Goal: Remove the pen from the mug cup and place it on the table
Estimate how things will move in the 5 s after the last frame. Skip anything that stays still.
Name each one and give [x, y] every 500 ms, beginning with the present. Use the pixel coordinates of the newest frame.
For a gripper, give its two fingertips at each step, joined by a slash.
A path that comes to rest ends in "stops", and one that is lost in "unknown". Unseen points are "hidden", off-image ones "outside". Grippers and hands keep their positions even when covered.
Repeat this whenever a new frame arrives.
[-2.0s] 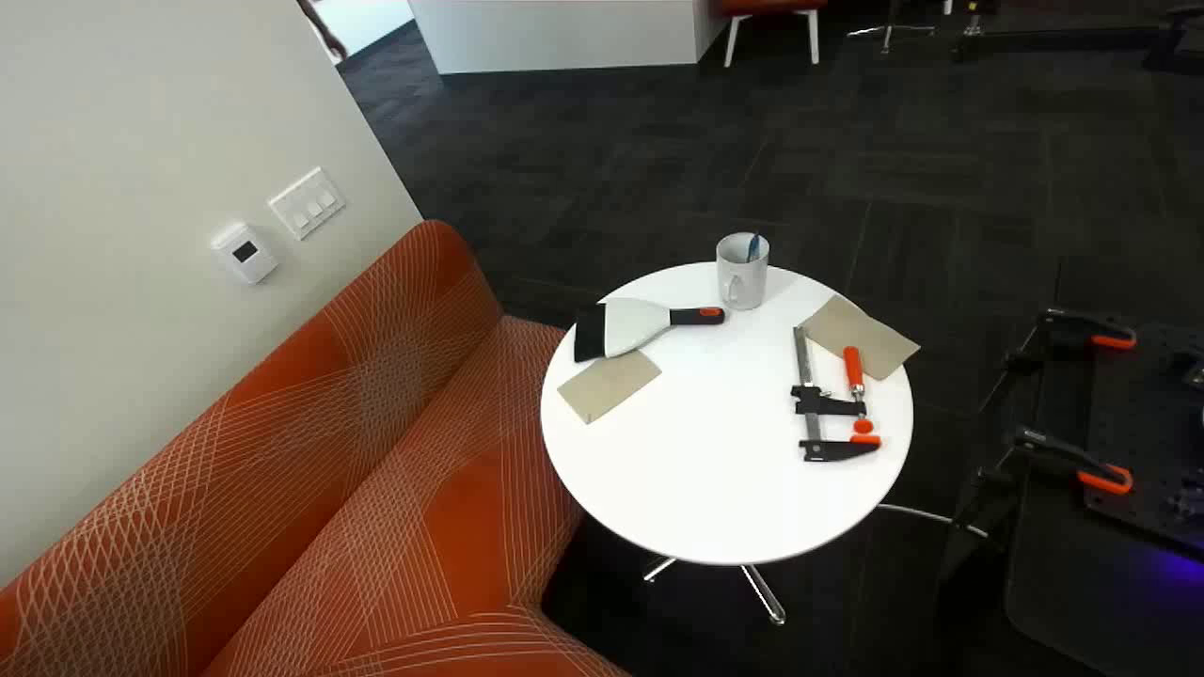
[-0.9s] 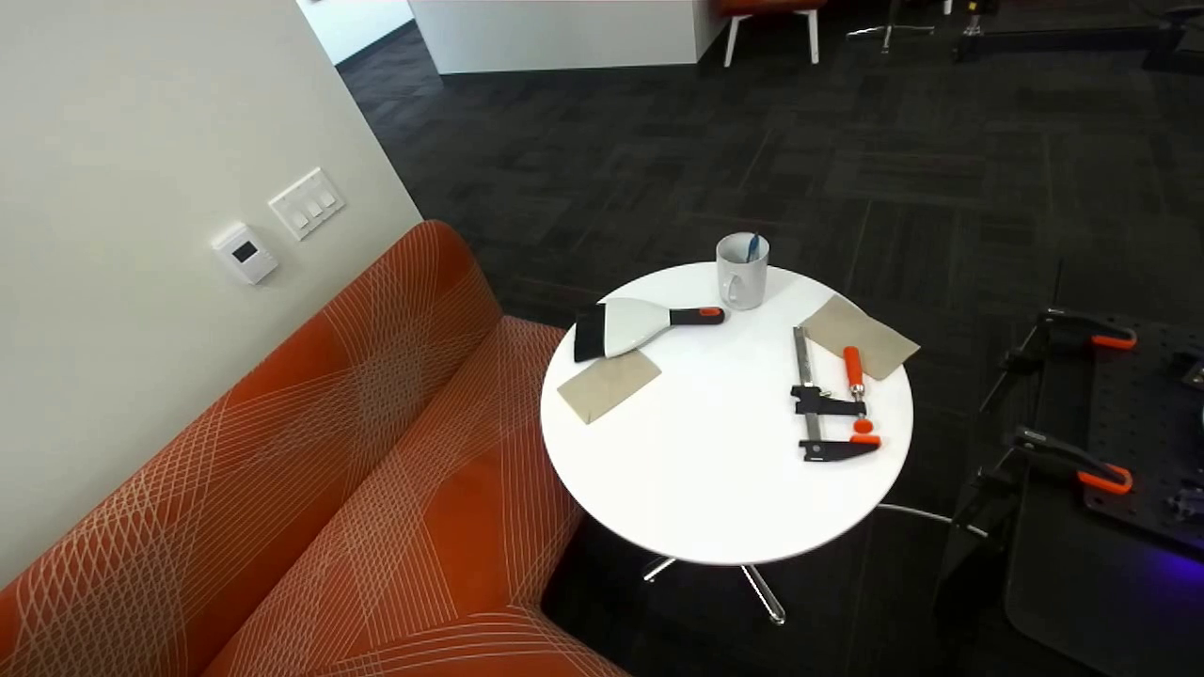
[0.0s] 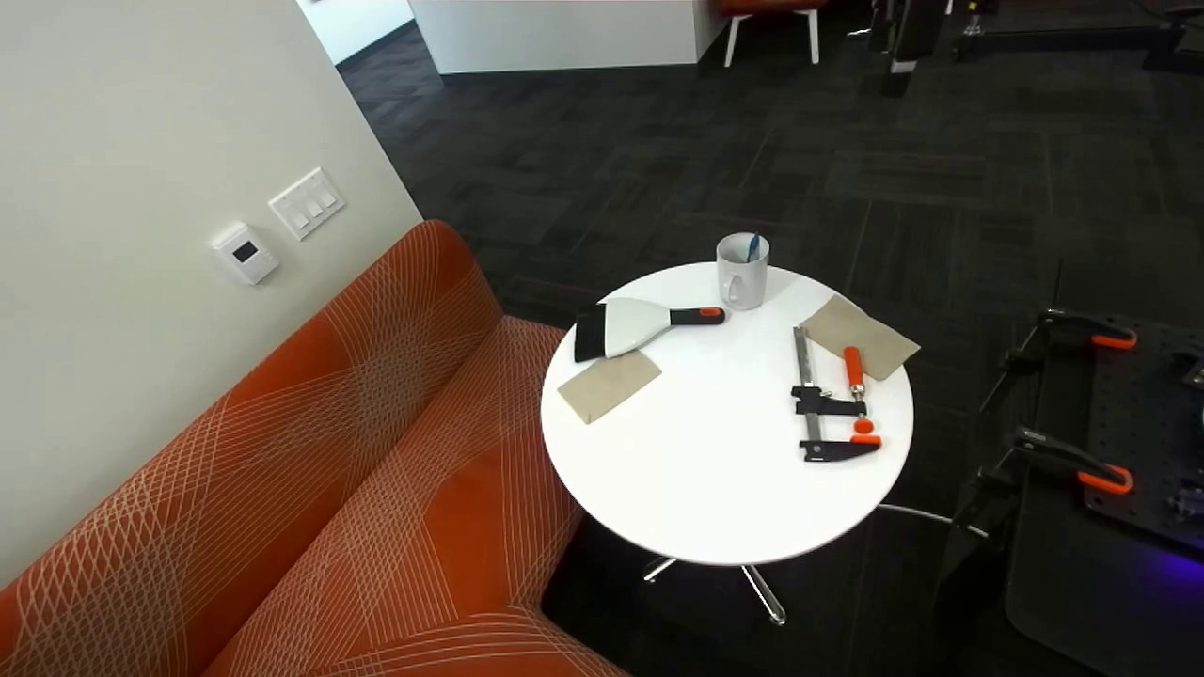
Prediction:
gripper: [873, 48]/[887, 90] [873, 47]/[887, 88] [853, 55]/[873, 98] [804, 104]/[833, 144] [766, 152]/[793, 188] [752, 180]/[778, 213] [749, 185]/[775, 218] [744, 198]/[771, 229] [738, 214]/[770, 242] [743, 228]/[763, 243] [738, 240]/[755, 252]

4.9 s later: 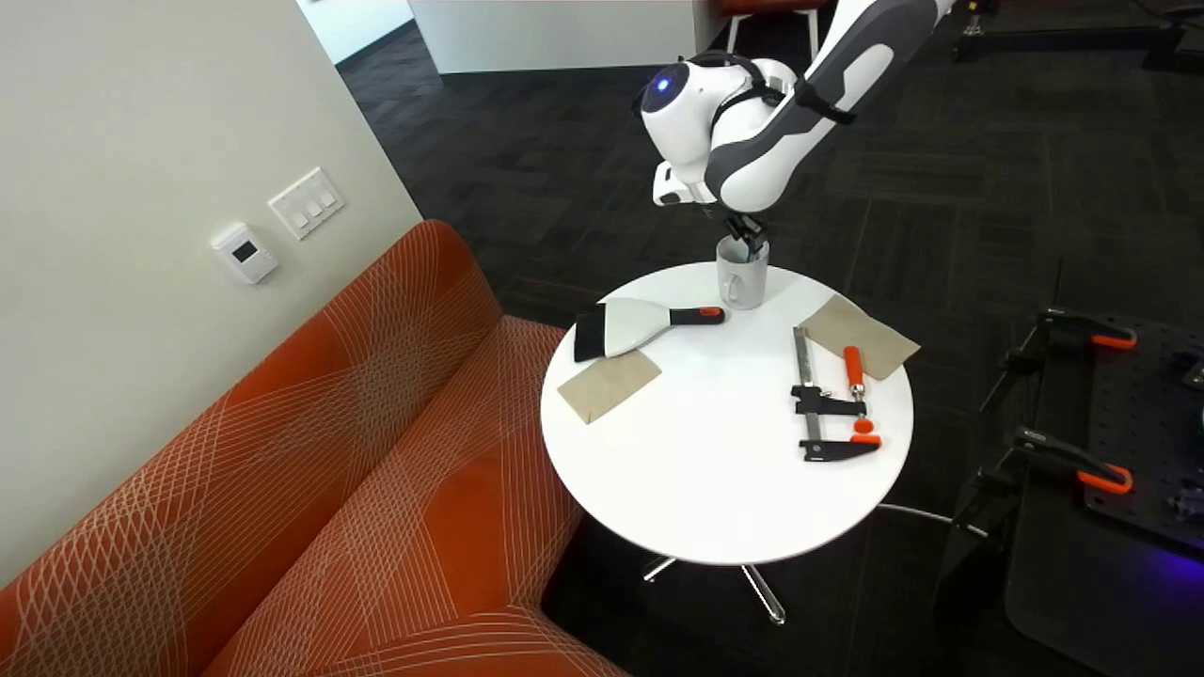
blue pen: [749, 258] [749, 258] [749, 259] [747, 256] [745, 253] [744, 247] [748, 231] [741, 239] [725, 284] [713, 329] [701, 364]
gripper: [740, 237]/[757, 249] [739, 246]/[751, 255] [744, 251]/[754, 258] [747, 253]/[753, 258] [746, 252]/[751, 255] [754, 223]/[759, 227] [767, 193]/[773, 198] [758, 210]/[764, 216] [739, 253]/[746, 259] [721, 300]/[729, 304] [704, 336]/[713, 338]

